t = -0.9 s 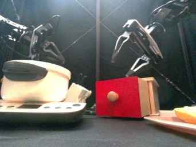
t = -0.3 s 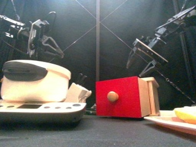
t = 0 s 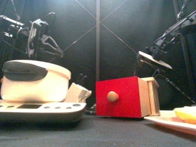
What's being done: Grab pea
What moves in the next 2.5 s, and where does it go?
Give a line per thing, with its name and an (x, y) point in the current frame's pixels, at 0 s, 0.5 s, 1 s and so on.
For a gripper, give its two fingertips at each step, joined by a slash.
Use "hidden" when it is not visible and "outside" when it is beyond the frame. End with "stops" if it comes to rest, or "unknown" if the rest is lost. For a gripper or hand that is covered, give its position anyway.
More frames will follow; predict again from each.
robot's left gripper: (61, 57)/(64, 50) (59, 60)/(62, 53) (59, 61)/(62, 54) (58, 61)/(61, 54) (57, 59)/(60, 52) (57, 59)/(60, 52)
robot's right gripper: (135, 76)/(148, 82) (141, 89)/(156, 92) (144, 97)/(160, 99) (145, 107)/(160, 108) (148, 108)/(158, 109) (148, 107)/(159, 108)

